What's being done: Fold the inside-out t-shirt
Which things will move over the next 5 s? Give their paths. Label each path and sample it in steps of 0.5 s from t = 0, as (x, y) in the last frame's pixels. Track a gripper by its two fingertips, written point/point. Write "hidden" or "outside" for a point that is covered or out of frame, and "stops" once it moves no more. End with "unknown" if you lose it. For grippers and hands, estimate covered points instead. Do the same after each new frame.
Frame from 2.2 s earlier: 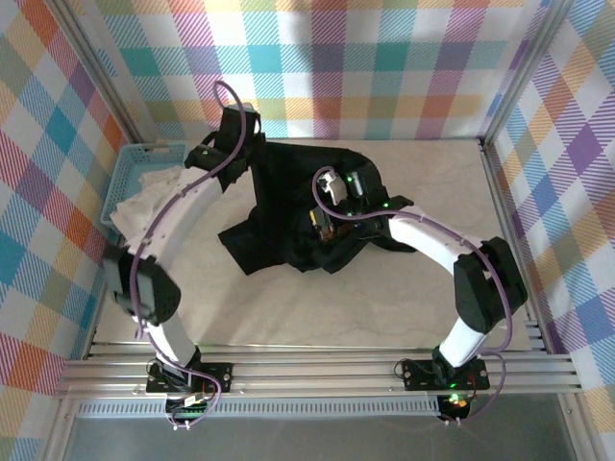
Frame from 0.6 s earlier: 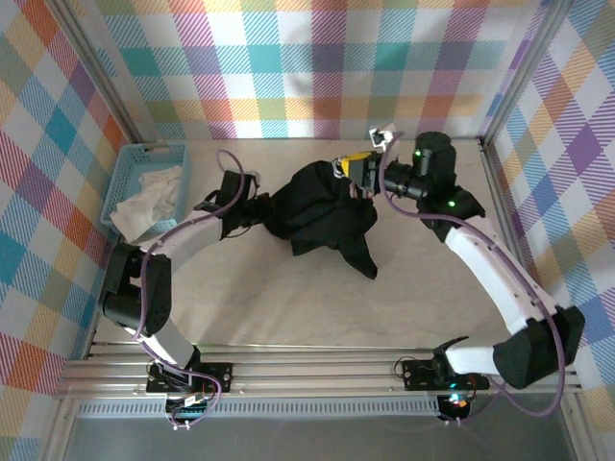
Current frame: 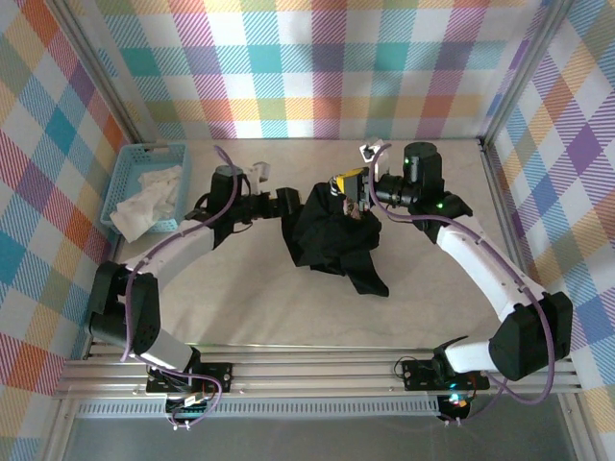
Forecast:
black t-shirt: (334, 235) (334, 232) (327, 238) (320, 243) (312, 249) (308, 253) (304, 257) (303, 259) (305, 257) (308, 255) (309, 252)
robot's left gripper: (278, 202)/(300, 198) (308, 213)/(308, 213) (249, 219)/(249, 219) (237, 244)/(260, 237) (289, 235)/(305, 240) (247, 197)/(248, 197) (225, 234)/(240, 228) (253, 218)/(281, 218) (282, 227)/(291, 229) (285, 181)/(285, 181) (284, 159)/(284, 159)
robot's right gripper: (339, 179)/(339, 179) (340, 172)/(340, 172) (348, 162)/(348, 162) (355, 248)/(355, 248) (357, 245)/(357, 245) (365, 224)/(365, 224) (363, 259)/(363, 259) (356, 292)/(356, 292) (356, 281)/(356, 281) (365, 264)/(365, 264) (360, 264)/(370, 260)

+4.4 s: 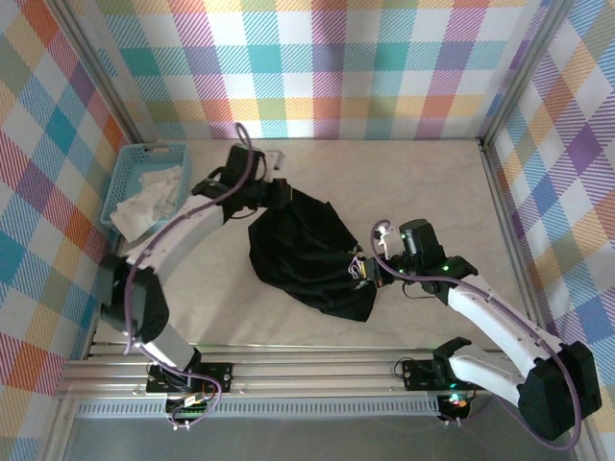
black t-shirt: (307, 255) (309, 252) (311, 249) (313, 247) (317, 245) (320, 244) (318, 246) (316, 248) (314, 250) stops
robot's left gripper: (288, 193)/(289, 193) (282, 159)/(282, 159) (293, 167)/(293, 167) (292, 168)/(293, 168) (268, 148)/(271, 148) (264, 211)/(285, 210) (307, 200)/(311, 200) (295, 171)/(295, 171) (299, 181)/(299, 181) (284, 156)/(284, 156) (260, 186)/(280, 186)
robot's right gripper: (364, 267)/(364, 267) (366, 264)/(372, 262) (325, 214)/(338, 206) (321, 192)/(321, 192) (332, 166)/(332, 166) (332, 168)/(332, 168) (341, 176)/(341, 176) (370, 166)/(384, 166) (317, 224)/(326, 210) (311, 217)/(311, 217) (322, 191)/(322, 191)

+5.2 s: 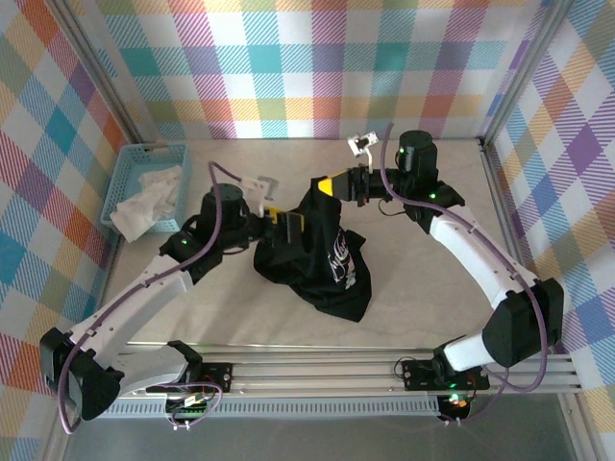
black t-shirt: (316, 255) (319, 253) (322, 251) (318, 255) (317, 256) (320, 251) (322, 252) (321, 264) (321, 267) stops
robot's left gripper: (284, 213)/(302, 219) (290, 238)/(313, 247) (315, 226)/(316, 226) (299, 211)/(300, 211) (293, 211)/(294, 211) (271, 178)/(271, 178) (254, 208)/(257, 208) (251, 236)/(275, 238) (290, 241)/(316, 250) (303, 241)/(304, 241) (308, 227)/(308, 227)
robot's right gripper: (320, 186)/(320, 186) (320, 176)/(320, 176) (338, 159)/(349, 159) (333, 245)/(347, 234) (309, 258)/(311, 257) (352, 192)/(352, 192) (336, 227)/(336, 227) (325, 226)/(325, 226) (326, 217)/(326, 217) (328, 217)/(328, 217) (344, 222)/(357, 216)

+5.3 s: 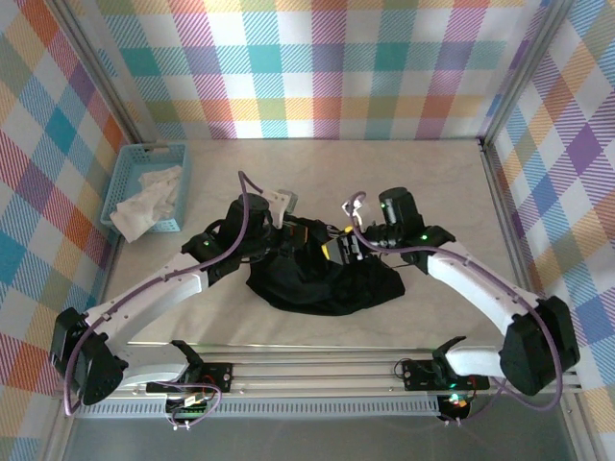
robot's left gripper: (305, 230)/(305, 230) (296, 227)/(296, 227) (273, 212)/(283, 213) (279, 230)/(299, 237) (301, 244)/(315, 251) (309, 240)/(314, 243) (306, 227)/(306, 227) (300, 210)/(300, 211) (297, 215)/(297, 215) (280, 205)/(286, 205) (285, 225)/(301, 230)
robot's right gripper: (324, 247)/(340, 235) (322, 245)/(322, 245) (320, 240)/(321, 240) (318, 236)/(318, 235) (318, 234)/(318, 234) (319, 233)/(319, 233) (327, 209)/(334, 206) (317, 239)/(326, 227) (307, 232)/(307, 232) (309, 220)/(309, 220) (315, 205)/(315, 205)

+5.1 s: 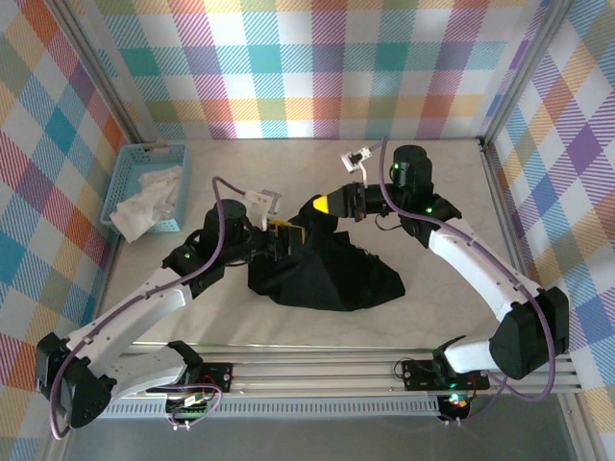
robot's left gripper: (291, 226)/(304, 231) (308, 223)/(308, 223) (300, 217)/(300, 217) (287, 218)/(287, 218) (288, 221)/(288, 221) (289, 220)/(289, 220) (271, 209)/(271, 209) (255, 218)/(274, 222) (297, 225)/(308, 232) (307, 227)/(313, 232) (306, 226)/(306, 226)
robot's right gripper: (316, 203)/(316, 203) (323, 205)/(323, 205) (327, 196)/(327, 196) (335, 200)/(336, 199) (330, 233)/(337, 226) (313, 241)/(326, 228) (311, 215)/(311, 215) (310, 214)/(310, 214) (311, 217)/(311, 217) stops

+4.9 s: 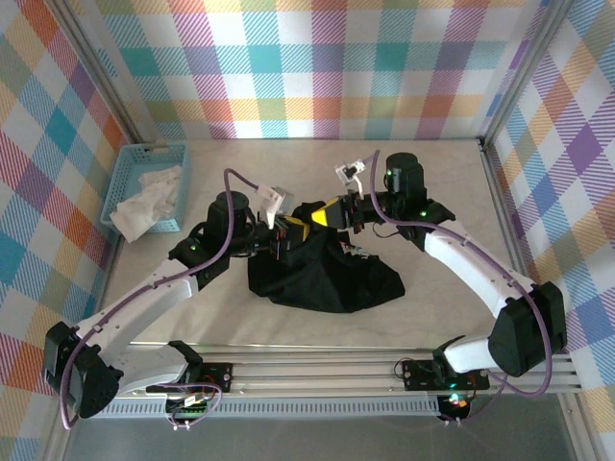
robot's left gripper: (308, 227)/(308, 227) (303, 223)/(303, 223) (308, 216)/(308, 216) (314, 219)/(314, 219) (297, 213)/(306, 217) (297, 217)/(312, 225) (283, 231)/(302, 234) (289, 256)/(308, 258) (299, 256)/(302, 256) stops
robot's right gripper: (315, 216)/(315, 216) (317, 208)/(318, 207) (329, 221)/(337, 215) (310, 232)/(315, 226) (334, 225)/(334, 225) (338, 232)/(338, 232) (345, 256)/(345, 256) (363, 272)/(378, 271) (348, 256)/(363, 252) (331, 262)/(340, 261) (331, 263)/(341, 263)

